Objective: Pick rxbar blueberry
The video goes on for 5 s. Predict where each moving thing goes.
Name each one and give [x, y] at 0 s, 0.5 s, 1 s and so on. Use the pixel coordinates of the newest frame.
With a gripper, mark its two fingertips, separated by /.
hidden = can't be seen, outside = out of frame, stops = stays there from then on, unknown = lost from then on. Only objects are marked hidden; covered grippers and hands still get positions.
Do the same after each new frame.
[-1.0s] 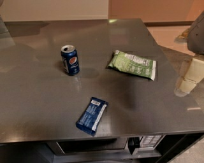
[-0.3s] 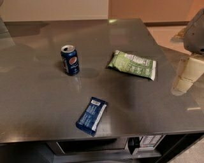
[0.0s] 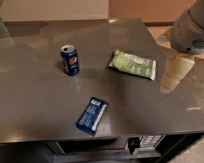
blue snack bar: [92, 116] [92, 116] [92, 116] [92, 116] [92, 116] [92, 116] [91, 117] [91, 117] [93, 116] [100, 107] [106, 93]
robot gripper: [157, 40]/[164, 92] [131, 44]/[145, 93] [106, 53]/[129, 100] [97, 65]/[125, 109] [88, 77]/[121, 117] [88, 86]/[114, 117] [87, 96]/[107, 117] [89, 102]/[103, 117] [93, 104]/[104, 116] [101, 97]/[110, 108] [107, 84]/[116, 95]

